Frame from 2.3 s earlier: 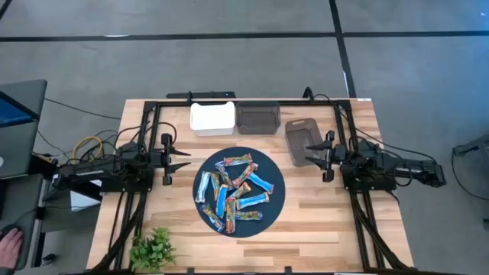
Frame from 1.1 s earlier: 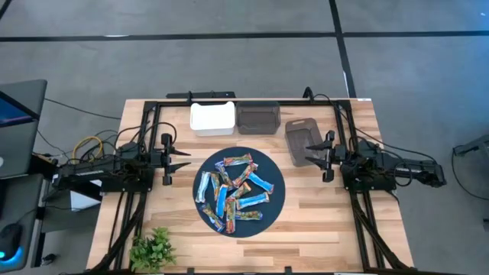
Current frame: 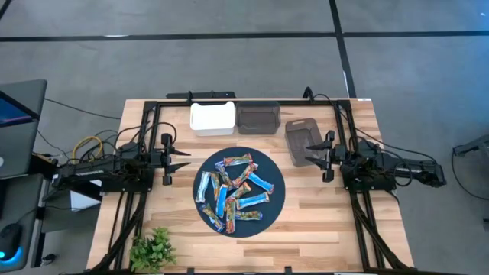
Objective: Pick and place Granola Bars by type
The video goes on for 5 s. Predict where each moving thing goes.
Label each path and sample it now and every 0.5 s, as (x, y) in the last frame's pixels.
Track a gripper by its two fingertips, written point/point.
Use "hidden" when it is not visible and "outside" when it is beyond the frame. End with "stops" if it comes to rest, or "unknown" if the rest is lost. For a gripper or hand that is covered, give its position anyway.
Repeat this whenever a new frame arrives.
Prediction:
robot's left gripper: (191, 156)/(191, 163) (191, 154)/(191, 161) (190, 144)/(191, 151) (190, 144)/(191, 151) (190, 144)/(191, 151) (190, 144)/(191, 151) (191, 151)/(192, 158) (185, 148)/(186, 155) (175, 128)/(179, 134) (184, 146)/(185, 153) (184, 151)/(184, 158)
robot's right gripper: (305, 157)/(306, 148) (305, 157)/(306, 148) (305, 157)/(306, 148) (305, 157)/(306, 148) (305, 157)/(306, 148) (305, 157)/(306, 148) (307, 155)/(307, 147) (308, 149)/(309, 141) (319, 147)/(320, 136) (293, 148)/(293, 137) (260, 169)/(262, 161)

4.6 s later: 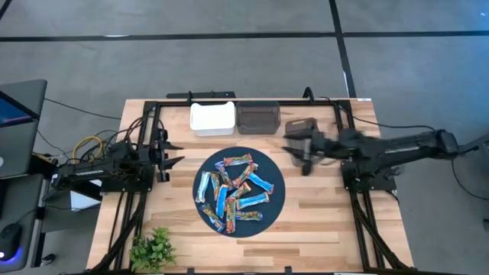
blue granola bar: (261, 183) (261, 183) (261, 183) (261, 183) (259, 182) (256, 179) (278, 152) (305, 136) (305, 134) hidden hidden
robot's right gripper: (280, 147)/(281, 137) (260, 174)/(262, 166) (259, 185)/(263, 173) (261, 188)/(264, 176) (262, 188)/(265, 178) (261, 181)/(262, 178) (283, 155)/(285, 153) (308, 140)/(310, 138) (308, 137)/(312, 132) (304, 136)/(312, 128) (296, 145)/(306, 136)

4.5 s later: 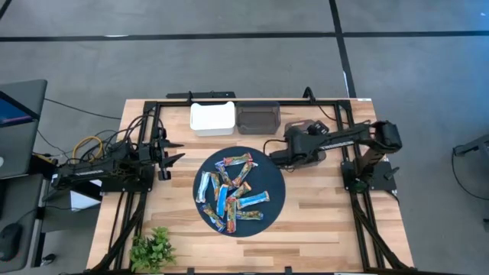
robot's left gripper: (184, 145)/(185, 153) (191, 153)/(191, 160) (213, 164)/(212, 171) (208, 172)/(207, 178) (203, 177)/(205, 182) (204, 179)/(204, 185) (200, 185)/(199, 191) (198, 183)/(199, 189) (214, 181)/(212, 187) stops
robot's right gripper: (304, 136)/(312, 128) (296, 145)/(306, 136) (300, 155)/(309, 146) (301, 158)/(310, 149) (301, 158)/(310, 149) (301, 156)/(309, 147) (301, 154)/(309, 147) (301, 155)/(309, 147) stops

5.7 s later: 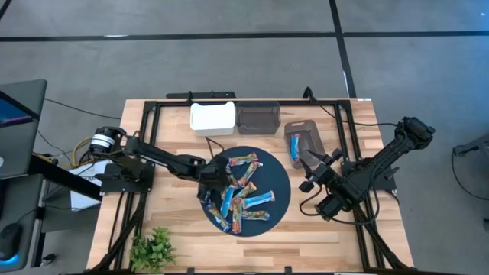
brown and green granola bar: (222, 186) (221, 183) (223, 179) hidden hidden hidden hidden hidden (208, 125) stops
robot's left gripper: (221, 180)/(218, 185) (218, 180)/(218, 180) (221, 176)/(221, 176) (222, 163)/(222, 163) (215, 126)/(215, 126) (205, 112)/(205, 113) (210, 114)/(212, 119) (219, 143)/(219, 145) (207, 173)/(207, 175) (202, 178)/(201, 180) (202, 178)/(202, 180)
robot's right gripper: (300, 158)/(307, 150) (300, 158)/(307, 150) (300, 158)/(307, 151) (300, 158)/(307, 151) (300, 158)/(307, 151) (300, 158)/(307, 150) (299, 159)/(305, 152) (280, 178)/(283, 169) (256, 199)/(254, 189) (247, 180)/(245, 171) (246, 173)/(244, 167)

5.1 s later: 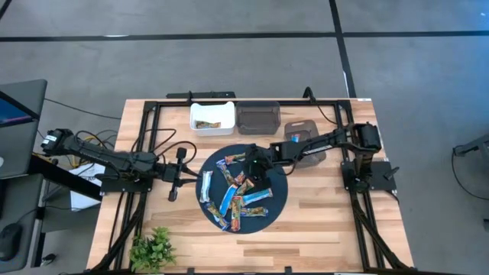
red granola bar: (245, 171) (245, 171) (245, 170) (244, 167) (246, 162) hidden hidden hidden hidden hidden (304, 148)
robot's left gripper: (202, 178)/(202, 180) (202, 178)/(202, 180) (202, 178)/(202, 180) (202, 178)/(202, 180) (202, 178)/(202, 180) (203, 176)/(202, 179) (203, 175)/(203, 177) (203, 175)/(203, 177) (203, 176)/(202, 178) (217, 177)/(216, 179) (231, 171)/(229, 176)
robot's right gripper: (246, 175)/(244, 169) (245, 175)/(243, 169) (246, 173)/(244, 167) (245, 170)/(245, 170) (249, 164)/(249, 164) (292, 142)/(292, 142) (312, 136)/(312, 136) (305, 138)/(309, 135) (287, 147)/(292, 139) (274, 159)/(276, 151) (276, 170)/(278, 162)

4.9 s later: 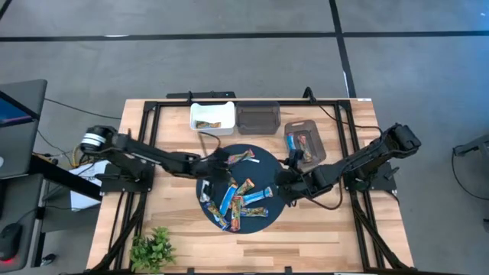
brown and navy granola bar: (227, 173) (227, 173) (227, 173) (229, 173) (237, 166) (246, 137) (251, 106) (252, 113) (255, 123) stops
robot's left gripper: (231, 171)/(230, 176) (228, 171)/(225, 176) (226, 170)/(224, 175) (225, 173)/(225, 173) (232, 171)/(232, 171) (251, 128)/(251, 128) (251, 107)/(252, 107) (251, 110)/(252, 112) (253, 112)/(255, 118) (231, 141)/(231, 149) (219, 168)/(219, 175)
robot's right gripper: (276, 169)/(278, 161) (281, 173)/(284, 165) (284, 176)/(286, 169) (284, 176)/(286, 170) (284, 176)/(286, 169) (284, 176)/(286, 170) (284, 176)/(286, 169) (284, 176)/(286, 169) (283, 176)/(285, 170) (273, 175)/(274, 169) (248, 176)/(247, 170)

